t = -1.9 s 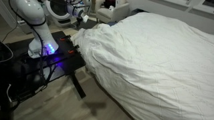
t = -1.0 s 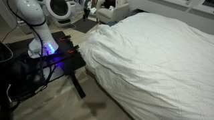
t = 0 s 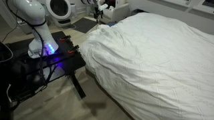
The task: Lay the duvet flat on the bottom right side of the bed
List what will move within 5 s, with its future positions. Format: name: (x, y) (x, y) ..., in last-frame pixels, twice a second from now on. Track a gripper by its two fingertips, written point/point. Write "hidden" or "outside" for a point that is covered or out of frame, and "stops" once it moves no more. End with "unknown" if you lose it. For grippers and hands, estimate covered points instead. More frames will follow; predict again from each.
gripper: (102, 18)/(98, 21) (106, 22)/(101, 25) (106, 26)/(102, 29) (106, 31)/(102, 33) (106, 32)/(104, 33) (102, 32)/(102, 32) (96, 32)/(96, 32) (94, 31)/(94, 31) (93, 28)/(93, 28) (92, 26)/(92, 26) (92, 25)/(92, 25)

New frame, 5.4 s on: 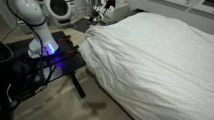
gripper: (88, 25)/(88, 25) (82, 23)/(81, 22) (88, 31)/(86, 31) (91, 37)/(88, 39) (94, 36)/(92, 39) (93, 39)/(92, 40) (90, 40)/(90, 40) (86, 37)/(86, 37) (82, 32)/(82, 32) (80, 29)/(80, 29) (80, 26)/(80, 26)

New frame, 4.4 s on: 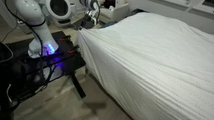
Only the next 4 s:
gripper: (80, 30)/(80, 30) (80, 26)/(80, 26) (81, 24)/(81, 24) (74, 17)/(74, 16) (70, 11)/(70, 9) (79, 14)/(78, 13) (86, 16)/(84, 17) (91, 14)/(90, 16) (94, 12)/(93, 15)

